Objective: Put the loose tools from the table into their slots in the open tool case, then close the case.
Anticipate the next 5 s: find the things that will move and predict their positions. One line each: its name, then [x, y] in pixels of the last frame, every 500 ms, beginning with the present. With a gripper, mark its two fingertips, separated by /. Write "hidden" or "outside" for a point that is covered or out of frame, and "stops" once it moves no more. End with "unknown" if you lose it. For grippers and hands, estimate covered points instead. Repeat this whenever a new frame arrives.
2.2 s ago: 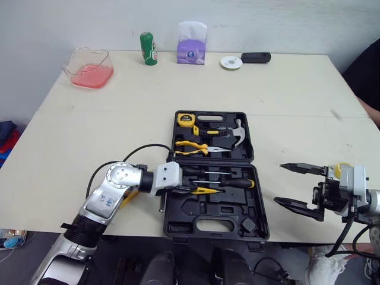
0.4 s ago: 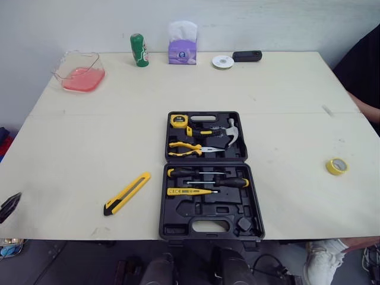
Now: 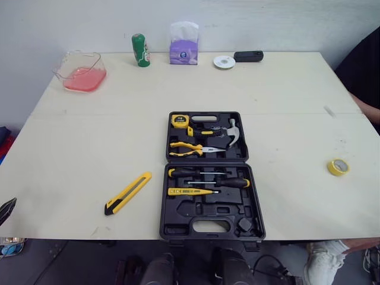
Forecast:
yellow utility knife: [127, 194] [127, 194] [127, 193] [129, 193] [128, 192] [148, 184] [186, 184] [211, 204] [212, 209] stops
yellow tape roll: [337, 167] [337, 167] [338, 167] [341, 168] [341, 168] [342, 169] [343, 170] stops
left gripper: [15, 198]/[17, 199] [62, 185]/[71, 198] [106, 175]/[121, 197] [122, 179]/[137, 198] [126, 183]/[136, 197] [151, 177]/[152, 192] [189, 176]/[185, 195] [210, 196]/[207, 213] [212, 198]/[211, 216] [215, 192]/[213, 214] [218, 186]/[214, 213]
right gripper: outside outside [283, 156]/[275, 191] [256, 170]/[256, 210] [259, 169]/[258, 208] [271, 168]/[267, 206] [281, 170]/[274, 208] [283, 175]/[275, 213] [286, 179]/[277, 216] [288, 179]/[279, 216] [290, 180]/[281, 216]

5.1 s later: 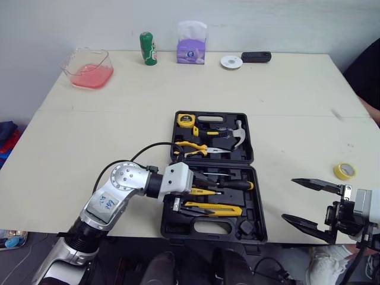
left gripper: [218, 185]/[215, 213] [217, 197]/[214, 212] [215, 208]/[214, 212] [212, 198]/[210, 205] [170, 173]/[176, 188] [76, 157]/[97, 174] [31, 158]/[59, 168] [81, 124]/[105, 142] [157, 133]/[166, 166] [193, 155]/[194, 196] [202, 162]/[201, 203]
right gripper: [291, 180]/[282, 216] [291, 179]/[281, 214] [292, 178]/[280, 213] [298, 177]/[285, 210] [302, 176]/[288, 208] outside outside outside [347, 160]/[338, 183] [344, 161]/[336, 183] [343, 162]/[336, 182]

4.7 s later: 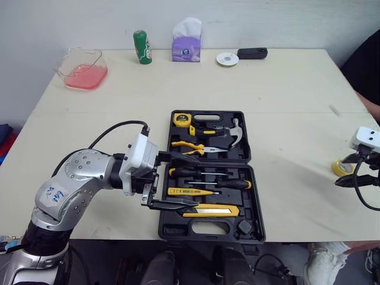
yellow tape roll: [342, 168] [341, 167] [340, 168] [325, 170] [278, 178] [251, 222] [250, 228] [248, 224] stops
left gripper: [201, 162]/[199, 204] [202, 162]/[202, 203] [205, 162]/[204, 204] [204, 164]/[202, 206] [200, 175]/[194, 215] [193, 183]/[189, 225] [192, 183]/[188, 226] [192, 183]/[188, 225] [192, 184]/[188, 225] [188, 180]/[185, 219] [182, 178]/[180, 216]
right gripper: [341, 162]/[334, 183] [343, 162]/[335, 183] [339, 166]/[330, 186] [325, 169]/[322, 177] [280, 179]/[279, 186] [255, 222]/[257, 232] [249, 224]/[254, 238] [246, 221]/[252, 236] [244, 224]/[261, 248] [243, 224]/[250, 236] [240, 224]/[242, 229]

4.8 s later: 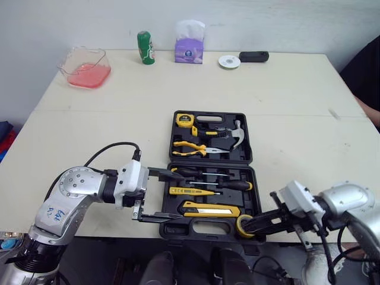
black plastic tool case: [212, 176] [213, 177] [213, 177] [213, 177] [212, 176] [211, 174] [208, 171] [206, 167] [205, 165] stops
yellow utility knife: [209, 210] [209, 210] [210, 211] [210, 211] [209, 211] [208, 208] [206, 204] [204, 199] stops
yellow tape roll: [247, 226] [247, 227] [247, 228] [248, 229] [248, 228] [246, 225] [243, 219] [241, 214] [240, 211] stops
yellow voltage tester pen: [194, 192] [195, 192] [195, 192] [195, 192] [194, 192] [193, 190] [192, 186] [190, 182] stops
left gripper: [185, 178]/[183, 216] [176, 178]/[175, 215] [170, 175]/[171, 210] [166, 170]/[168, 199] [159, 165]/[160, 175] [153, 160]/[155, 164] [147, 155]/[152, 162] [141, 150]/[150, 160] [146, 144]/[154, 154] [157, 138]/[161, 146] [169, 132]/[169, 138]
right gripper: [242, 223]/[244, 229] [239, 225]/[239, 230] [239, 226]/[239, 230] [244, 217]/[244, 221] [253, 185]/[253, 188] [257, 166]/[255, 170] [257, 156]/[254, 163] [257, 146]/[252, 157] [253, 140]/[248, 150] [246, 136]/[242, 144] [239, 132]/[237, 137]

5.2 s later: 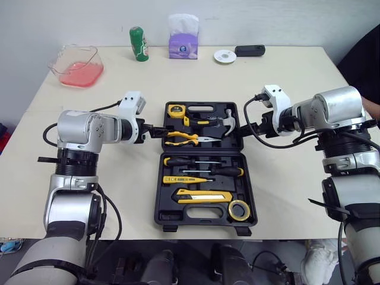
black plastic tool case: [204, 164] [204, 164] [205, 164] [204, 161] [203, 142] [201, 141] [198, 159] [198, 166] stops
yellow utility knife: [202, 197] [202, 197] [202, 196] [201, 192] [199, 180] [196, 174] [193, 176] hidden hidden hidden hidden
yellow tape roll: [239, 210] [239, 210] [239, 210] [238, 206] [235, 192] [230, 187] [226, 190] hidden hidden hidden hidden
yellow voltage tester pen: [188, 180] [188, 180] [188, 179] [188, 176] [186, 165] [184, 159] [180, 161] hidden hidden hidden hidden
left gripper: [173, 130]/[172, 134] [170, 134]/[173, 138] [172, 134]/[174, 139] [172, 132]/[173, 138] [168, 119]/[170, 124] [162, 119]/[164, 123] [156, 131]/[159, 135] [104, 153]/[119, 164] [134, 142]/[134, 144] [150, 152]/[151, 155] [154, 171]/[154, 173]
right gripper: [236, 131]/[235, 135] [233, 131]/[233, 135] [236, 129]/[236, 134] [237, 127]/[237, 133] [238, 118]/[238, 124] [241, 120]/[238, 126] [242, 134]/[239, 139] [277, 154]/[265, 172] [258, 166]/[257, 169] [242, 162]/[242, 165] [234, 147]/[234, 151]

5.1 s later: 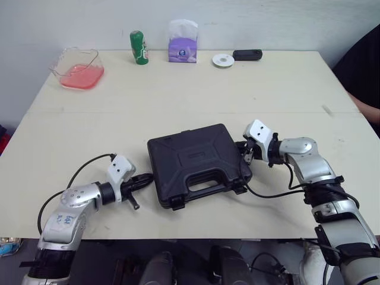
black plastic tool case: [198, 165] [204, 165] [202, 165] [203, 166] [203, 165] [205, 165] [206, 165] [206, 166] [205, 167] [200, 167] [198, 168]
left gripper: [154, 175]/[154, 178] [131, 138]/[132, 141] [156, 131]/[156, 133] [161, 145]/[161, 148] [156, 158]/[157, 161] [168, 145]/[168, 147] [232, 129]/[233, 132] [252, 143]/[252, 146] [250, 148]/[249, 151] [239, 143]/[238, 146] [237, 144]/[236, 147]
right gripper: [233, 144]/[233, 147] [260, 154]/[259, 157] [246, 202]/[246, 205] [237, 185]/[235, 188] [242, 166]/[241, 169] [250, 165]/[250, 168] [256, 166]/[255, 168] [256, 165]/[255, 167] [253, 158]/[252, 160] [247, 154]/[246, 156] [244, 154]/[243, 157]

